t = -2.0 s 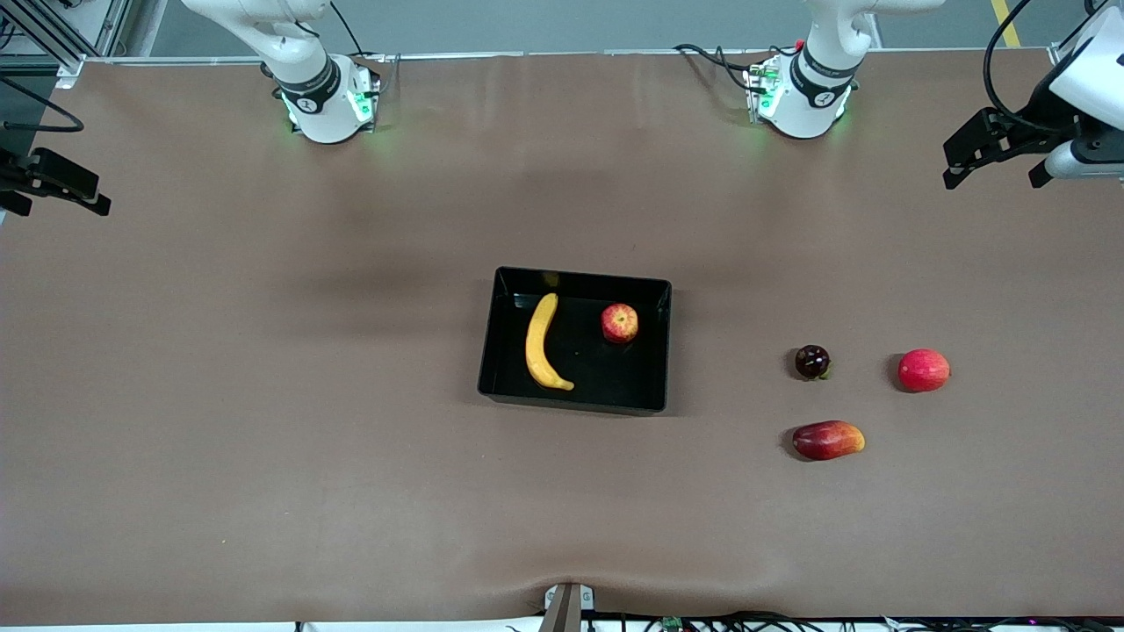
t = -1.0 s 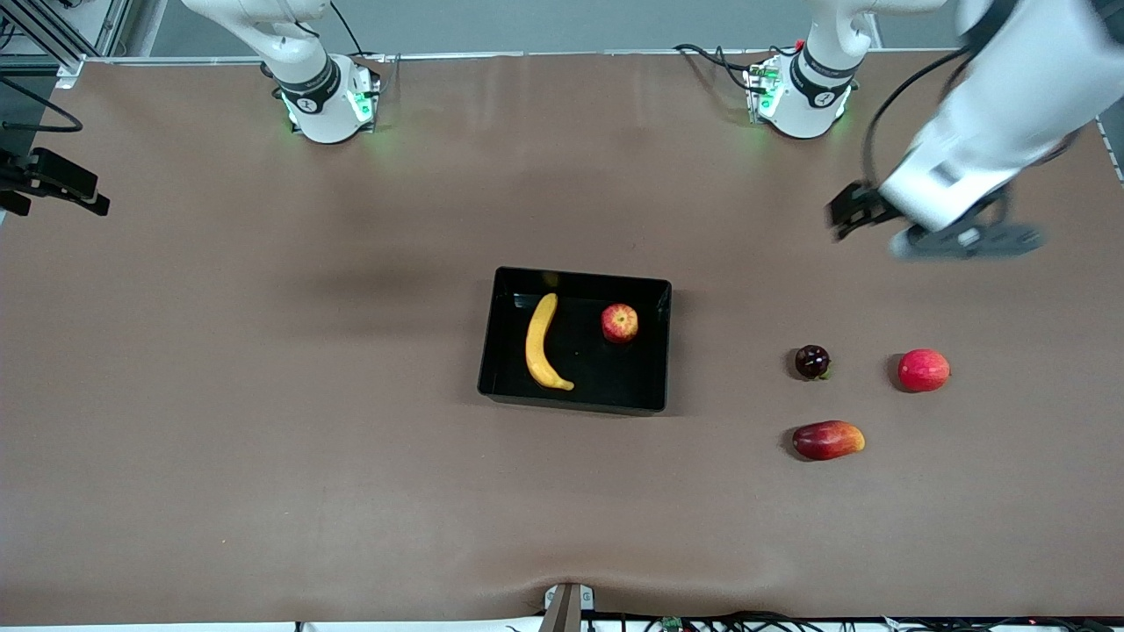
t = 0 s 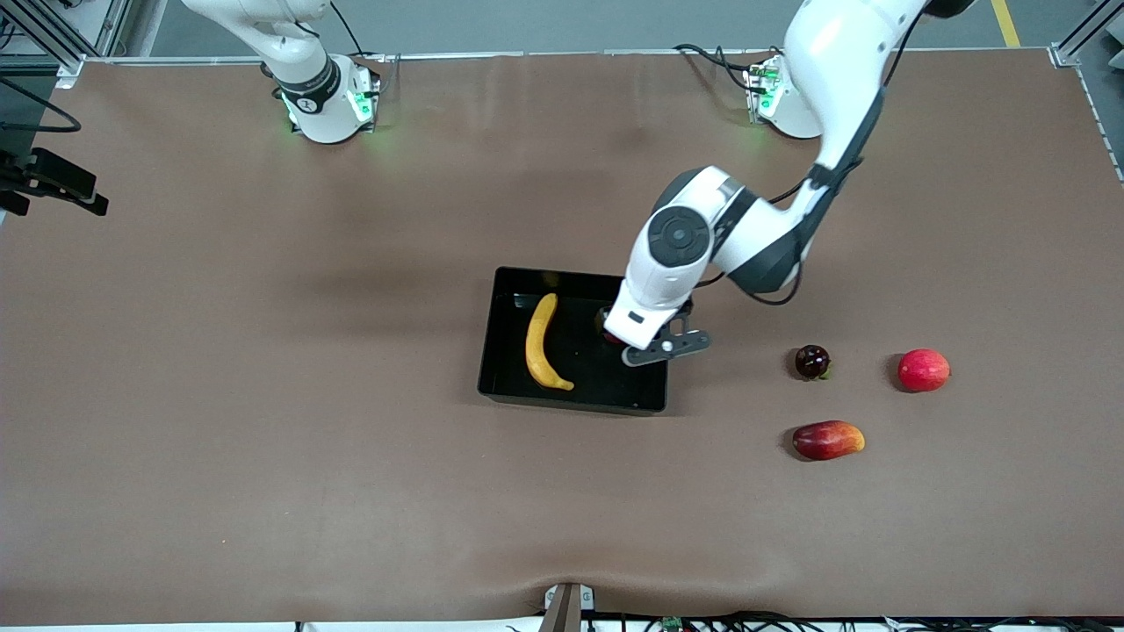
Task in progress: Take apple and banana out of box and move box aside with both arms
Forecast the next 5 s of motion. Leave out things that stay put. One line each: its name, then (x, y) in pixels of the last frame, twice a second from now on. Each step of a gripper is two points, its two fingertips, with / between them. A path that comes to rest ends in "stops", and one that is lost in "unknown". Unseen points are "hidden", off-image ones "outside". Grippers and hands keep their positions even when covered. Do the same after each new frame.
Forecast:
red-yellow apple: (620, 323) hidden hidden (645, 328) (776, 367) (861, 388) stops
robot's left gripper: (617, 330)/(666, 319) (596, 323)/(642, 314) (603, 323)/(636, 317) (629, 328)/(668, 321) (768, 360)/(811, 355) (856, 383)/(896, 382) (865, 392)/(901, 393) (857, 392)/(901, 393) (819, 371)/(876, 377) (633, 322)/(686, 329) (552, 338)/(601, 341)

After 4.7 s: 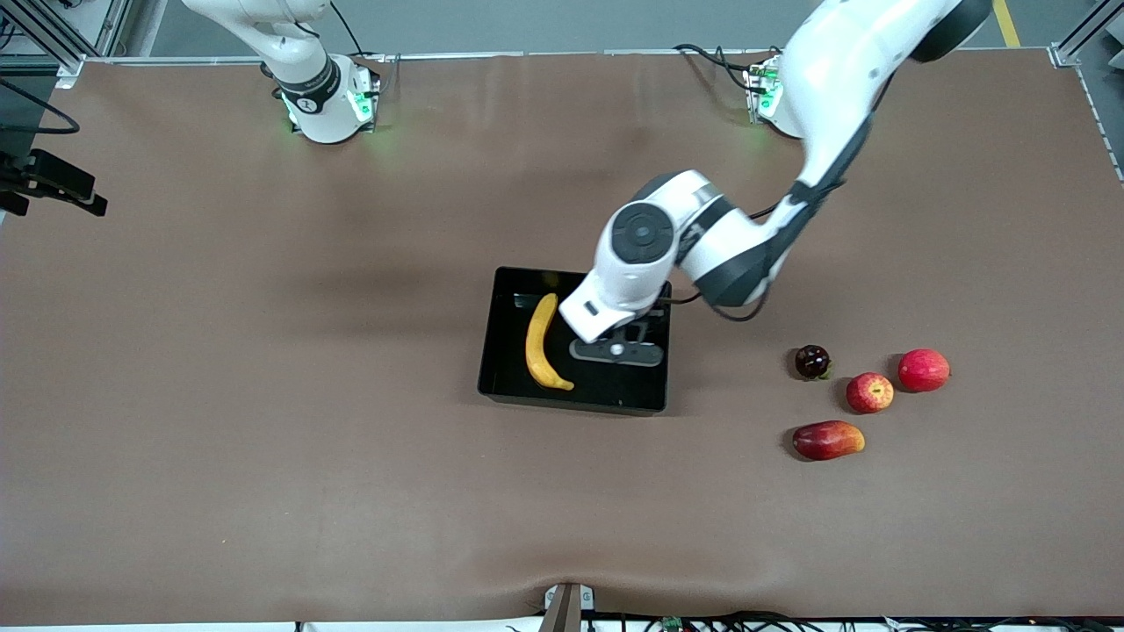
yellow banana: (543, 344) (543, 344) (543, 344) (551, 346) (641, 370) (730, 395) (828, 424) (916, 454) (922, 465) (914, 466) (904, 464)
robot's left gripper: (585, 326)/(637, 331) (533, 333)/(581, 336) (525, 336)/(570, 340) (536, 340)/(558, 342) (563, 346)/(582, 346) (660, 354)/(683, 356) (816, 396)/(840, 403) (905, 432)/(926, 442) (920, 441)/(938, 454) (916, 446)/(932, 462) (893, 444)/(908, 458)
robot's right gripper: (29, 209)/(102, 209) (30, 208)/(102, 208) (30, 208)/(103, 208) (30, 208)/(103, 208) (31, 208)/(103, 208) (88, 251)/(151, 250) (166, 277)/(226, 270) (327, 298)/(382, 301) (436, 318)/(484, 318) (479, 324)/(509, 324) (500, 328)/(503, 328)

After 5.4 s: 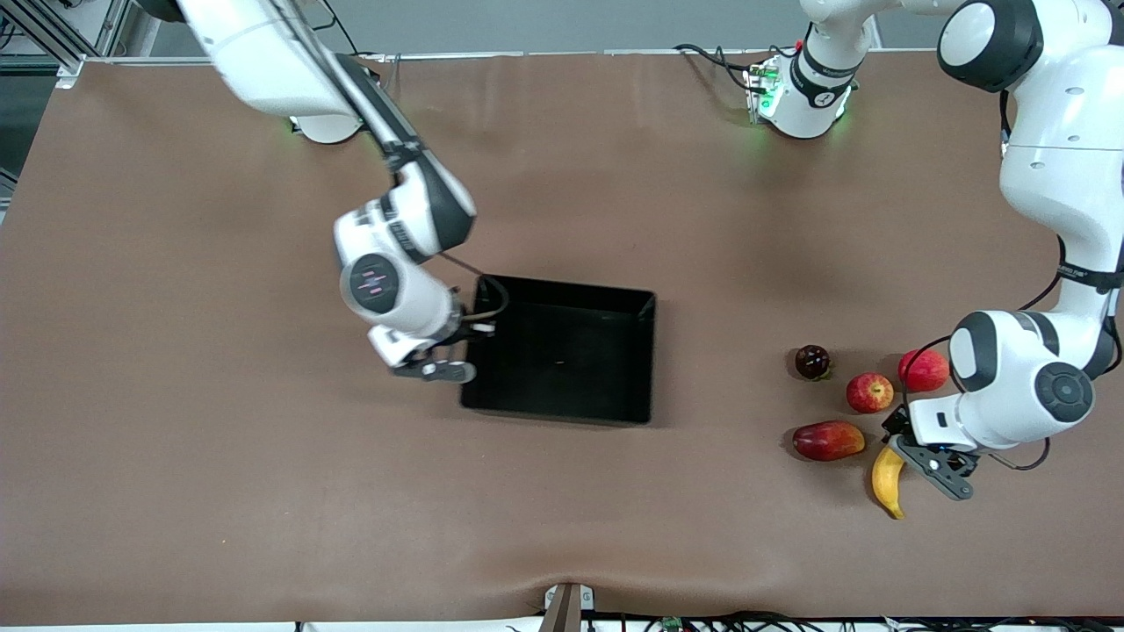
black box: (560, 349) (444, 350) (335, 350) (273, 342) (259, 340) stops
robot's left gripper: (894, 442)/(922, 466) (903, 432)/(958, 461) (905, 343)/(974, 361) (913, 293)/(988, 304) (943, 282)/(1021, 289) (979, 242)/(1063, 240) (955, 216)/(1035, 212) (960, 207)/(1040, 203) (960, 207)/(1040, 203) (963, 208)/(1043, 204) (971, 206)/(1052, 202)
robot's right gripper: (475, 336)/(478, 336) (359, 335)/(362, 335) (243, 340)/(246, 340) (187, 339)/(190, 338) (163, 331)/(166, 331) (158, 336)/(180, 335) (123, 361)/(172, 350) (88, 373)/(144, 350) (64, 311)/(122, 277) (52, 234)/(119, 214) (73, 206)/(141, 201)

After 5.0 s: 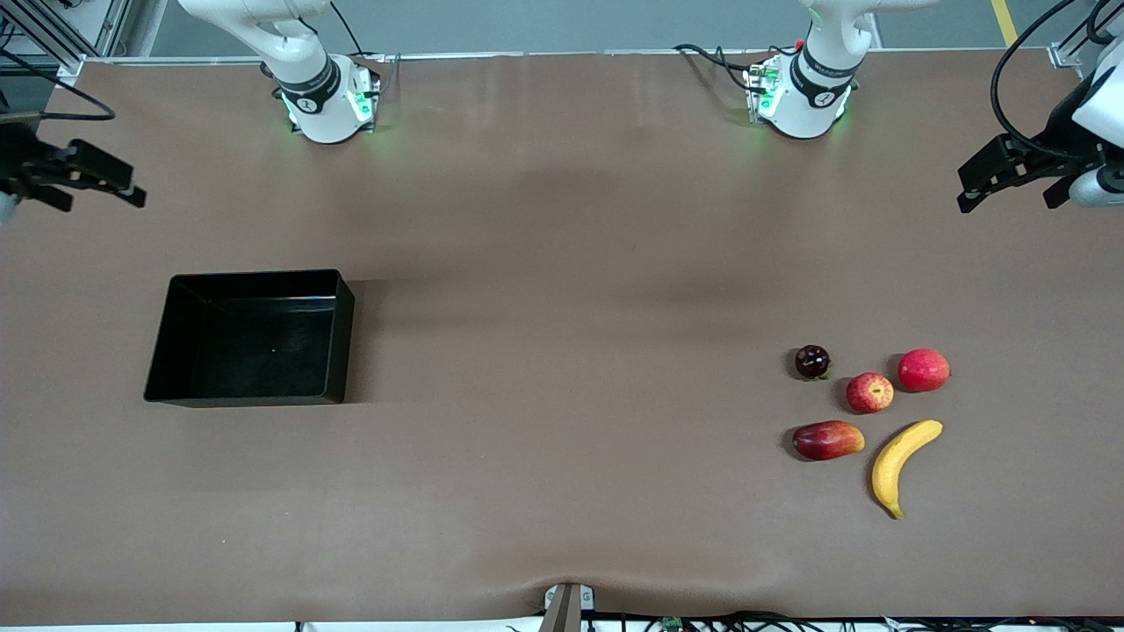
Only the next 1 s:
robot's right gripper: (73, 206)/(141, 201) (43, 214)/(114, 210) (46, 210)/(120, 206)

